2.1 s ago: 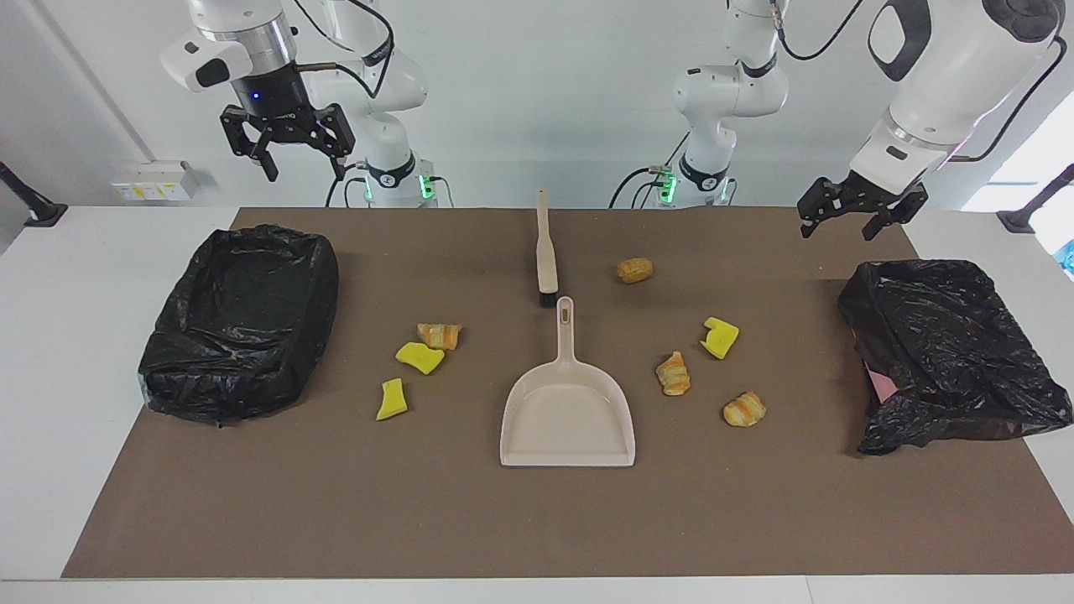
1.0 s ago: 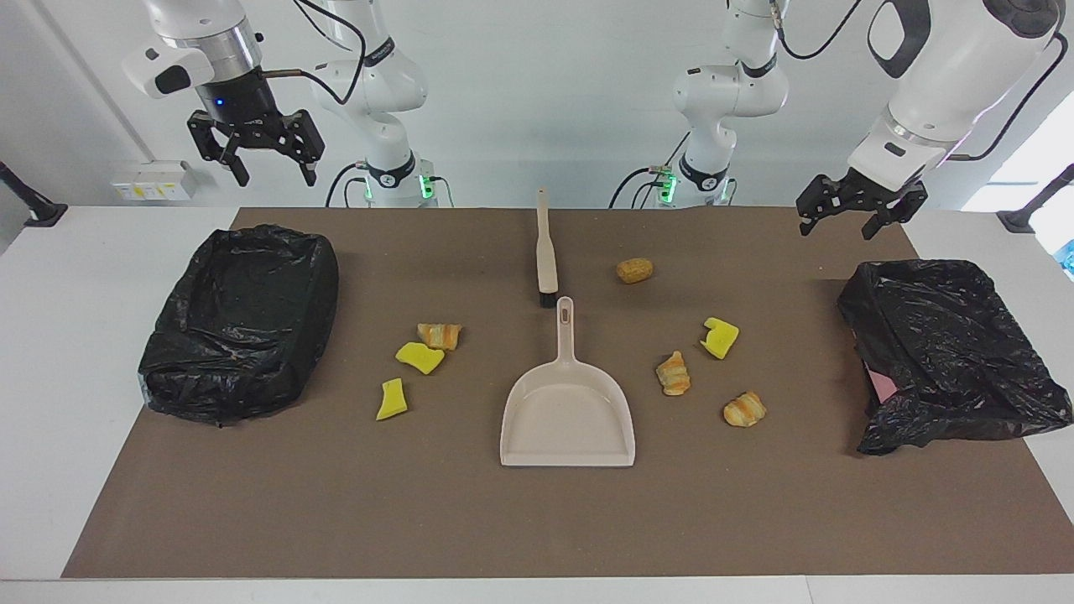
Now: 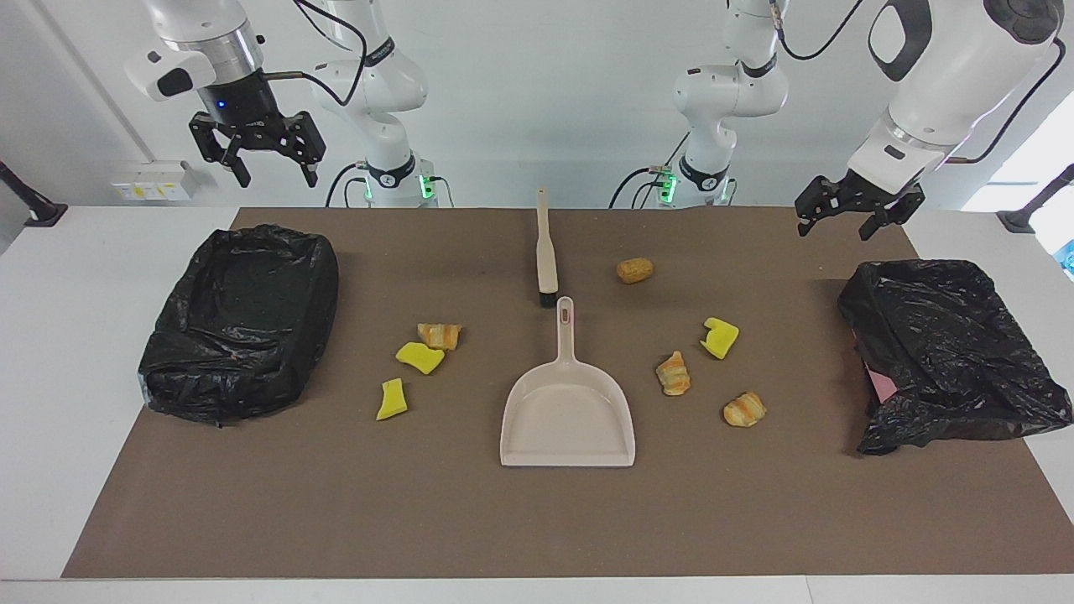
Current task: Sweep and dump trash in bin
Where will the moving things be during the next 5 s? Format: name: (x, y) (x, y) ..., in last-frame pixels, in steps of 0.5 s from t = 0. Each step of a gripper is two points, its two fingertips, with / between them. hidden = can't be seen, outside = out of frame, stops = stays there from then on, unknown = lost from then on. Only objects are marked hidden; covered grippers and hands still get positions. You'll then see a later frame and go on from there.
beige hand brush: (545, 258) (545, 258) (545, 258) (545, 258) (545, 258) (545, 258) (545, 258) (565, 257) (599, 245) (607, 246) (651, 285)
brown bread roll: (634, 270) (634, 270) (634, 270) (634, 270) (634, 270) (634, 270) (634, 270) (634, 270) (634, 270) (637, 271) (663, 277)
robot's left gripper: (805, 232)/(862, 235) (774, 231)/(829, 236) (701, 235)/(753, 242) (624, 229)/(672, 236) (559, 227)/(602, 234) (524, 224)/(564, 230) (532, 233)/(550, 235) (558, 229)/(569, 229) (590, 214)/(601, 213) (603, 215)/(614, 215) (649, 257)/(660, 259)
robot's right gripper: (249, 184)/(311, 184) (249, 184)/(311, 184) (250, 184)/(312, 184) (251, 183)/(312, 184) (251, 183)/(312, 184) (251, 183)/(312, 184) (251, 183)/(312, 183) (251, 183)/(313, 183) (289, 197)/(350, 194) (393, 267)/(448, 264) (456, 300)/(508, 297)

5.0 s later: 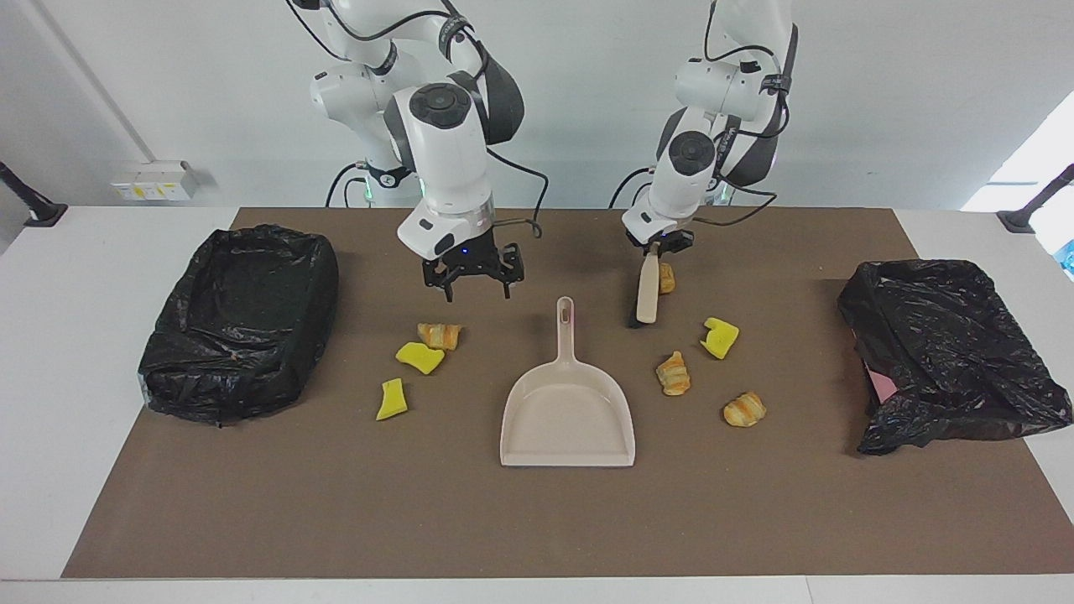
beige dustpan: (567, 408) (567, 408) (567, 408) (570, 411) (557, 408) (553, 370) (583, 345) (600, 332) (608, 324) stops
beige hand brush: (648, 282) (684, 318) (696, 291) (668, 242) (658, 242) (692, 282) (703, 314) (717, 325) (763, 329) (783, 340) (756, 352)
brown bread roll: (663, 277) (669, 280) (670, 280) (670, 280) (670, 280) (701, 315) (717, 338) (719, 343) (717, 341) (717, 341) (707, 337)
small croissant: (673, 374) (682, 389) stops
yellow sponge piece: (720, 337) (720, 337) (720, 337) (720, 337) (720, 337) (729, 354) (734, 366) (735, 369) (735, 369) (735, 369) (721, 366)
robot's left gripper: (645, 254)/(656, 256) (677, 287)/(688, 289) (701, 258)/(713, 263) (689, 216)/(698, 224) (674, 221)/(682, 228) (711, 261)/(720, 268) (718, 293)/(728, 300) (722, 295)/(733, 301) (761, 290)/(774, 293) (770, 315)/(782, 315) (743, 324)/(755, 325)
robot's right gripper: (452, 298)/(505, 295) (529, 318)/(576, 312) (542, 344)/(587, 338) (553, 344)/(568, 342) (515, 345)/(530, 338) (484, 324)/(493, 312) (526, 316)/(533, 303) (540, 304)/(545, 292) (547, 298)/(553, 286) (551, 306)/(556, 294) (551, 306)/(556, 294)

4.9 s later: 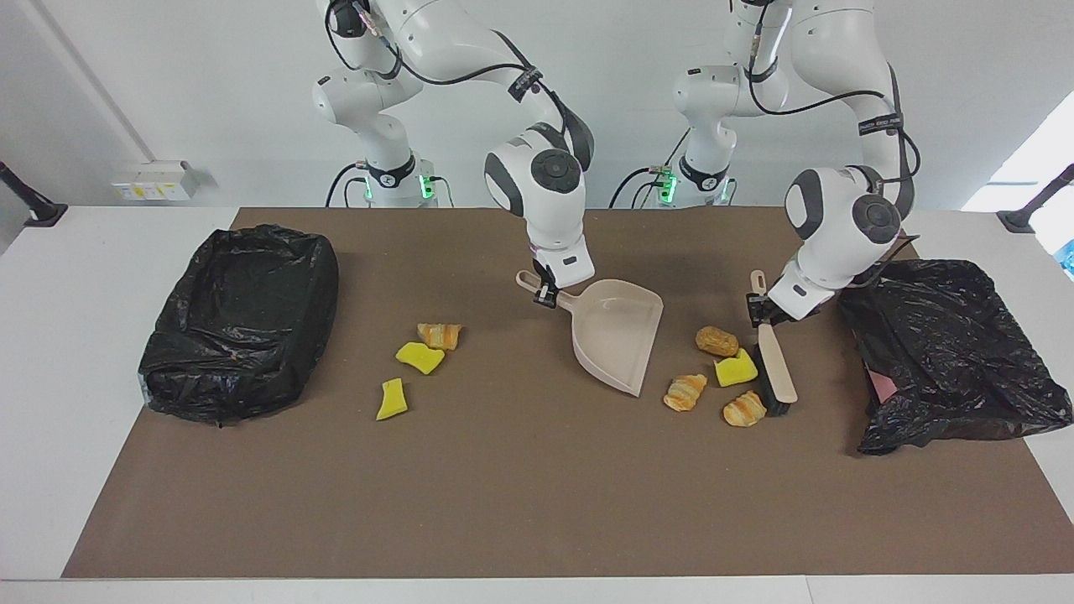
beige dustpan: (611, 331) (611, 331) (611, 331) (611, 331) (611, 331) (611, 331) (611, 331) (612, 331) (569, 310) (450, 282) (301, 277)
beige hand brush: (772, 356) (703, 339) (643, 317) (657, 317) (688, 346) (678, 347) (668, 334) (693, 335) (705, 335) (672, 316) (626, 289)
brown bread roll: (717, 341) (674, 323) (621, 301) (624, 306) (623, 305) (623, 304) (622, 302) (622, 299) (582, 277) (472, 248) (334, 244)
small croissant: (685, 393) (675, 390) (646, 384) (646, 383) (646, 383) (630, 372) (611, 358) (603, 352) (557, 333) (434, 307) (291, 303)
round striped pastry: (743, 409) (700, 406) (670, 376) (670, 376) (668, 375) (648, 356) (627, 335) (620, 327) (578, 306) (464, 277) (324, 274)
yellow sponge piece: (735, 369) (672, 356) (604, 347) (601, 346) (601, 346) (595, 341) (592, 326) (592, 317) (547, 296) (429, 267) (287, 263)
robot's left gripper: (757, 326)/(769, 326) (692, 313)/(704, 314) (631, 283)/(643, 285) (644, 276)/(656, 277) (692, 317)/(705, 319) (692, 322)/(704, 328) (667, 291)/(677, 297) (701, 303)/(713, 306) (703, 302)/(716, 302) (663, 291)/(675, 290) (603, 253)/(614, 252)
robot's right gripper: (551, 306)/(556, 294) (551, 306)/(556, 294) (551, 306)/(556, 294) (551, 306)/(557, 294) (551, 306)/(557, 294) (551, 306)/(557, 294) (551, 306)/(557, 294) (552, 306)/(557, 294) (522, 287)/(529, 274) (364, 237)/(374, 223) (206, 234)/(219, 221)

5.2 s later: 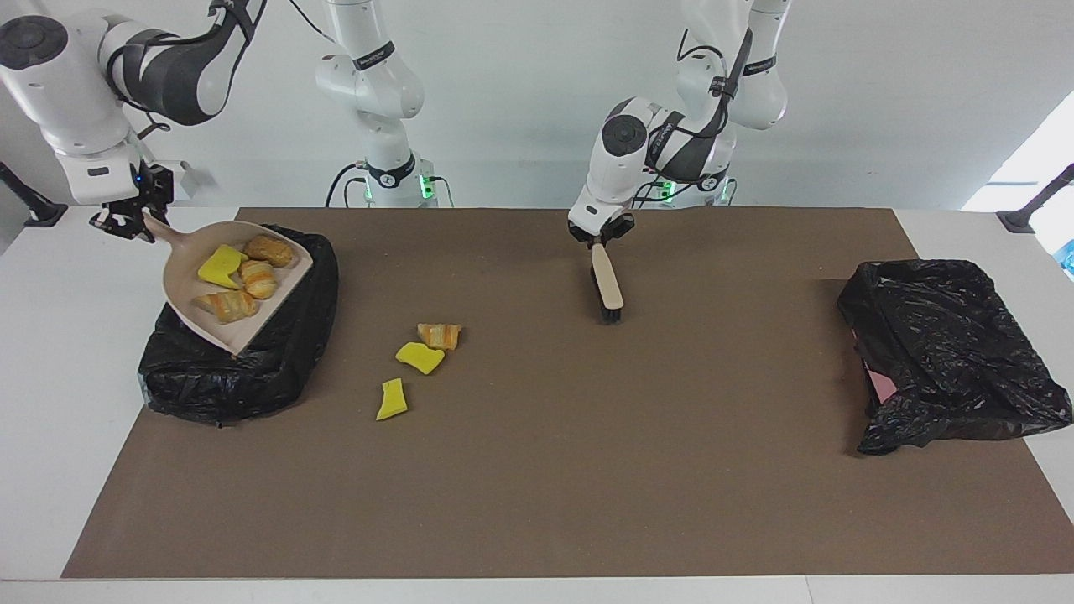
beige dustpan: (230, 280) (212, 276) (210, 270) (218, 247) (261, 239) (353, 267) (452, 322) (545, 382) (620, 429) (630, 431) (629, 431)
small croissant: (227, 305) (229, 309) (260, 315) (275, 303) (289, 296) stops
round striped pastry: (258, 279) (257, 278) (286, 275) (299, 272) stops
yellow sponge piece: (221, 267) (226, 270) (258, 276) (272, 271) stops
robot's left gripper: (589, 248)/(600, 246) (591, 257)/(612, 254) (629, 283)/(670, 280) (710, 294)/(756, 295) (782, 274)/(835, 276) (801, 254)/(857, 257) (801, 244)/(858, 247) (819, 245)/(876, 246) (815, 245)/(872, 246) (811, 239)/(867, 242) (794, 245)/(850, 249)
robot's right gripper: (153, 239)/(165, 227) (136, 247)/(143, 232) (128, 248)/(133, 232) (157, 204)/(162, 188) (177, 176)/(187, 162) (307, 195)/(324, 188) (431, 249)/(449, 247) (555, 327)/(573, 326) (599, 356)/(616, 355) (608, 361)/(625, 359) (576, 325)/(626, 320)

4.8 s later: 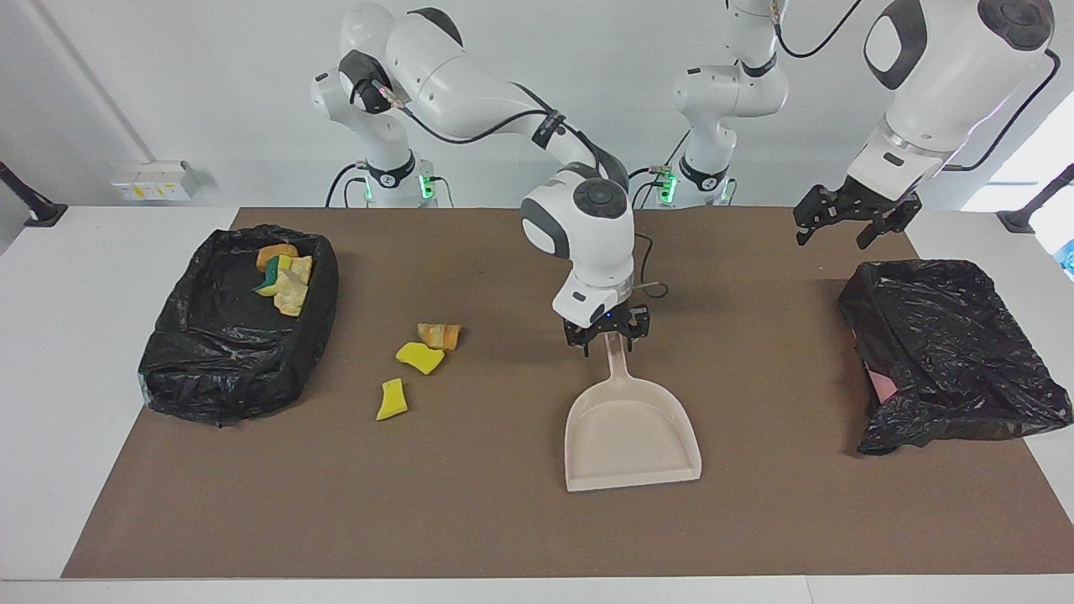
beige dustpan: (629, 431) (629, 431) (629, 431) (629, 431) (629, 431) (629, 431) (629, 431) (633, 433) (636, 434) (660, 436) (695, 412)
beige hand brush: hidden (604, 277) (604, 277) (604, 277) (604, 277) (601, 275) (570, 280) (469, 304) (367, 329) (359, 361) (442, 342)
striped bread chunk: (440, 336) (440, 336) (440, 336) (440, 336) (440, 336) (440, 336) (440, 336) (440, 336) (440, 336) (440, 336) (465, 313)
yellow sponge piece: (420, 356) (420, 356) (420, 356) (420, 356) (420, 356) (420, 356) (420, 356) (420, 356) (420, 356) (420, 356) (474, 340)
yellow sponge piece: (393, 399) (393, 399) (393, 399) (393, 399) (393, 399) (393, 399) (393, 399) (393, 399) (393, 399) (393, 399) (464, 372)
robot's left gripper: (804, 241)/(861, 244) (767, 256)/(823, 261) (703, 293)/(755, 294) (643, 335)/(692, 332) (610, 343)/(659, 340) (601, 348)/(648, 346) (590, 353)/(629, 350) (600, 355)/(623, 353) (609, 357)/(625, 356) (656, 351)/(673, 353) (729, 332)/(747, 341)
robot's right gripper: (589, 353)/(627, 349) (576, 276)/(624, 270) (576, 225)/(616, 216) (574, 229)/(611, 218) (581, 237)/(609, 227) (582, 246)/(593, 242) (547, 246)/(558, 243) (464, 244)/(477, 243) (367, 281)/(381, 282) (353, 316)/(367, 316) (431, 296)/(444, 295)

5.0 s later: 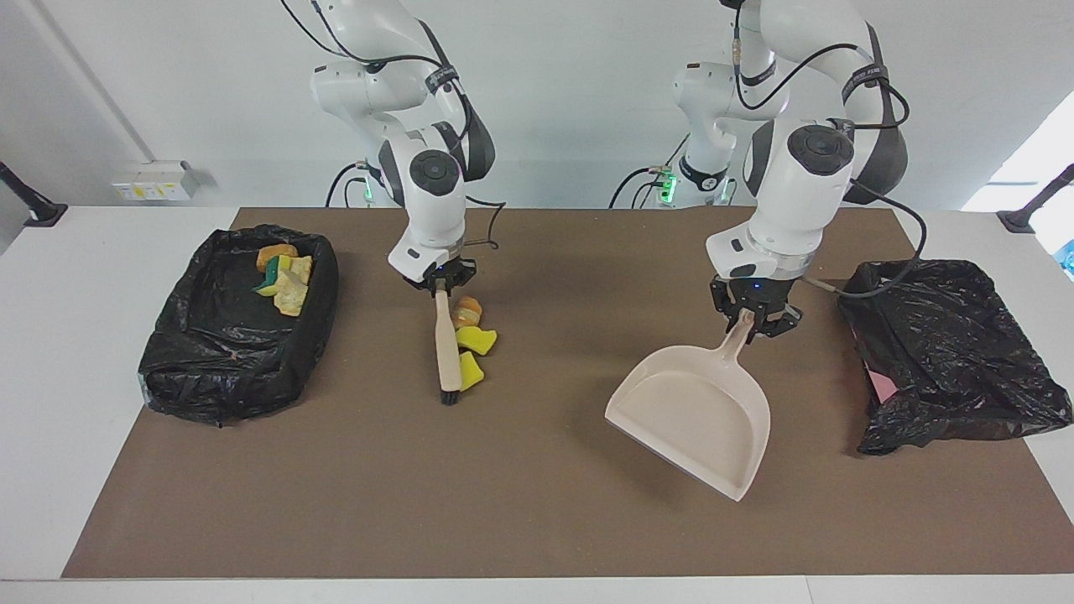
beige dustpan: (696, 411) (674, 379) (624, 348) (586, 329) (579, 325) (579, 326) (579, 330) (582, 331) (595, 335) (635, 337) (699, 332)
beige hand brush: (446, 341) (408, 320) (435, 311) (505, 307) (527, 299) (472, 319) (506, 332) (546, 309) (515, 287) (513, 269) (550, 252)
striped bread chunk: (467, 312) (467, 312) (478, 310) (517, 301) (539, 291) (534, 293) (534, 296) (549, 296) (563, 302) (598, 301) (658, 291)
yellow sponge piece: (477, 339) (477, 337) (489, 339) (534, 343) (568, 345) (564, 348) (571, 350) (594, 348) (614, 353) (656, 357) (721, 357)
yellow sponge piece: (468, 371) (468, 371) (475, 372) (496, 375) (502, 372) (509, 369) (537, 353) (574, 331) (587, 335) (625, 339) (688, 333)
robot's left gripper: (731, 332)/(748, 340) (742, 324)/(754, 337) (693, 312)/(700, 326) (648, 306)/(651, 319) (646, 307)/(648, 319) (646, 307)/(649, 319) (644, 305)/(649, 317) (646, 303)/(651, 315) (663, 309)/(668, 321) (701, 318)/(707, 331) (773, 313)/(781, 328)
robot's right gripper: (434, 295)/(447, 294) (413, 270)/(426, 273) (435, 269)/(447, 270) (506, 267)/(518, 267) (537, 246)/(549, 244) (430, 290)/(444, 289) (472, 300)/(484, 297) (533, 262)/(545, 258) (500, 241)/(513, 239) (497, 223)/(509, 222) (544, 210)/(556, 209)

